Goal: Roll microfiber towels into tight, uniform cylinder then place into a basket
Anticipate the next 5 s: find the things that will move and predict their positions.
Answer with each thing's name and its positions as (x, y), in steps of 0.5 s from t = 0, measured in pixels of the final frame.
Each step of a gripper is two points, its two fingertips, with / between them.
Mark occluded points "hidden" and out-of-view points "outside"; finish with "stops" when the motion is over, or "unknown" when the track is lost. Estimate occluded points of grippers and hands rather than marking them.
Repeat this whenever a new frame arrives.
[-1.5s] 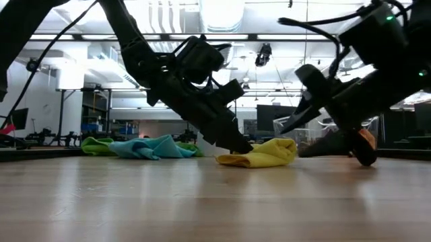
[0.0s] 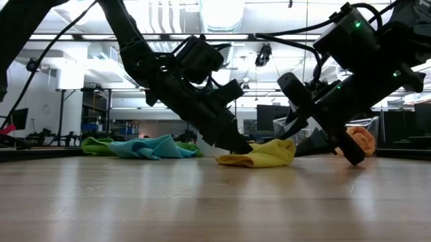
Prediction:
yellow microfiber towel: (261, 155) (264, 155) (268, 155) (265, 152) (262, 150) (259, 148) (258, 147) (262, 146) stops
robot's left gripper: (251, 160)/(251, 160) (253, 158)/(253, 158) (243, 141)/(243, 141) (210, 119)/(210, 119) (225, 125)/(225, 125) (226, 115)/(226, 115) (225, 117)/(225, 117) (223, 120)/(223, 120) (236, 114)/(236, 114) (255, 141)/(255, 141) (254, 133)/(254, 133)
robot's right gripper: (274, 144)/(287, 156) (286, 155)/(286, 156) (293, 155)/(293, 155) (285, 138)/(285, 138) (286, 137)/(286, 136) (277, 132)/(277, 132) (273, 135)/(273, 135) (280, 133)/(280, 133) (284, 136)/(284, 136) stops

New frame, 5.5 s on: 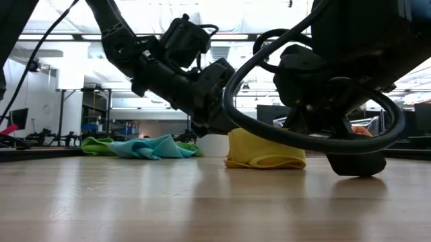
yellow microfiber towel: (265, 148) (267, 150) (268, 152) (272, 154) (278, 152) (282, 151) (281, 152) (275, 157) (272, 156) stops
robot's left gripper: (254, 135)/(254, 135) (257, 132)/(257, 132) (256, 140)/(256, 140) (269, 173)/(269, 173) (266, 177)/(266, 177) (265, 178)/(265, 178) (266, 170)/(266, 170) (240, 169)/(240, 169) (224, 127)/(224, 127) (229, 155)/(229, 155) (241, 152)/(241, 152)
robot's right gripper: (285, 139)/(285, 139) (285, 142)/(285, 142) (285, 143)/(285, 143) (284, 143)/(284, 143) (314, 125)/(311, 118) (288, 112)/(288, 112) (283, 139)/(283, 139) (286, 159)/(286, 159) (284, 162)/(284, 162) (274, 165)/(274, 165) (265, 158)/(265, 158)

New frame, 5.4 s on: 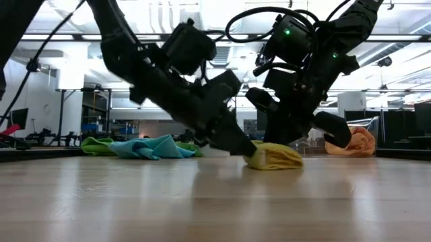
yellow microfiber towel: (272, 155) (271, 155) (263, 153) (263, 152) (263, 151) (263, 151) (259, 151) (266, 151) (269, 152) stops
robot's left gripper: (257, 156)/(257, 156) (239, 162)/(239, 162) (234, 157)/(234, 157) (235, 155)/(235, 155) (232, 158)/(232, 158) (233, 157)/(233, 157) (233, 158)/(233, 158) (241, 160)/(241, 160) (231, 169)/(231, 169) (242, 130)/(242, 130) (248, 142)/(248, 142)
robot's right gripper: (265, 158)/(265, 158) (264, 156)/(264, 155) (259, 141)/(259, 141) (256, 132)/(254, 131) (288, 111)/(290, 118) (298, 140)/(316, 161) (276, 131)/(292, 153) (274, 133)/(292, 155) (272, 137)/(289, 158) stops

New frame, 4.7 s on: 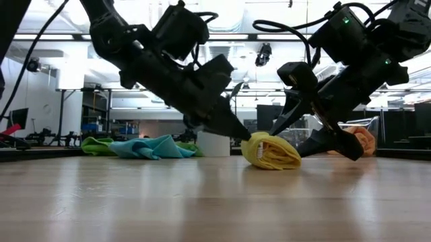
yellow microfiber towel: (270, 152) (273, 151) (275, 150) (275, 148) (277, 138) (281, 121) (301, 117) (321, 113) (322, 123) (324, 132) (325, 142)
robot's left gripper: (249, 139)/(249, 139) (247, 153)/(247, 153) (258, 168)/(258, 168) (257, 169)/(257, 169) (256, 168)/(256, 168) (243, 156)/(243, 156) (243, 143)/(243, 143) (241, 144)/(241, 144) stops
robot's right gripper: (272, 137)/(289, 157) (269, 133)/(286, 154) (269, 141)/(287, 161) (255, 143)/(273, 163) (268, 156)/(269, 158) (274, 126)/(275, 128) (302, 83)/(303, 84) (321, 119)/(322, 119) (324, 142)/(325, 142) (325, 148)/(327, 147) (321, 145)/(331, 142)

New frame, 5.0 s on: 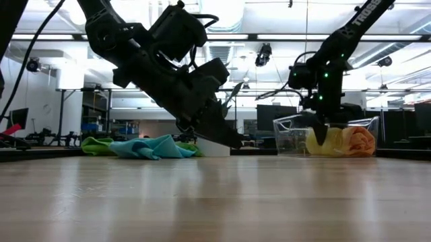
yellow microfiber towel: (325, 142) (314, 144) (308, 146) (309, 147) (311, 147) (314, 147) (316, 147) (314, 147) (312, 147) (314, 147) (319, 148)
robot's left gripper: (240, 146)/(240, 146) (240, 146)/(240, 146) (240, 146)/(240, 146) (240, 146)/(240, 146) (237, 150)/(237, 150) (236, 150)/(236, 150) (234, 152)/(234, 152) (234, 152)/(234, 152) (236, 151)/(236, 151) (235, 151)/(235, 151) (233, 153)/(233, 153)
robot's right gripper: (321, 145)/(331, 142) (333, 122)/(344, 119) (312, 124)/(313, 124) (295, 131)/(299, 132) (296, 143)/(296, 143) (310, 139)/(311, 139) (315, 140)/(315, 140) (325, 140)/(325, 140) (318, 118)/(318, 118) (293, 134)/(293, 134) (309, 143)/(310, 143)

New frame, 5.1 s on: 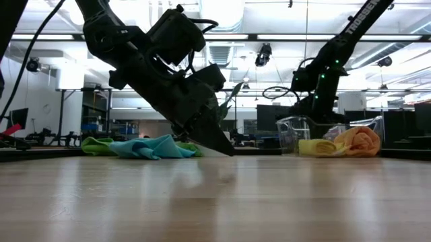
robot's right gripper: (314, 145)/(314, 145) (332, 137)/(332, 137) (307, 123)/(307, 123) (295, 143)/(295, 143) (325, 138)/(325, 138) (305, 125)/(305, 125) (294, 145)/(294, 145) (302, 147)/(303, 147) (306, 140)/(306, 140) (315, 137)/(315, 137) (318, 134)/(318, 134)

